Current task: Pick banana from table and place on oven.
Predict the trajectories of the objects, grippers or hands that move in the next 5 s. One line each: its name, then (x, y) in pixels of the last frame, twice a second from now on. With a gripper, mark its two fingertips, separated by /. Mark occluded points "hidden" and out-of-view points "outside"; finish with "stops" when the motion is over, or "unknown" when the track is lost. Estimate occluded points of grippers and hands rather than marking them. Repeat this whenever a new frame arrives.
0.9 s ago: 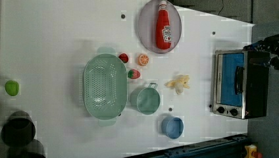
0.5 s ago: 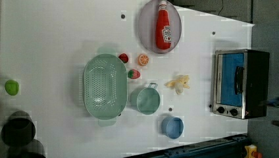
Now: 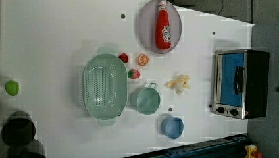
peeled toy banana: (179, 83) (179, 83) (179, 83) (180, 83) (181, 82) (186, 79) (213, 72) (254, 65) (270, 70) (266, 82) (259, 78)
black robot gripper: outside (200, 78)/(212, 92) (190, 78)/(202, 92) (178, 82)/(189, 94) (173, 85)/(182, 93) (180, 82)/(188, 87) (206, 75)/(215, 83) (248, 67)/(258, 76) (266, 71)/(275, 80) (261, 83)/(269, 90) (255, 79)/(262, 88)

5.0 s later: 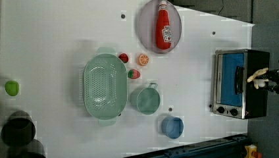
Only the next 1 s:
black robot gripper: (255, 78)/(262, 88) (261, 76)/(268, 90) (267, 64)/(276, 79)

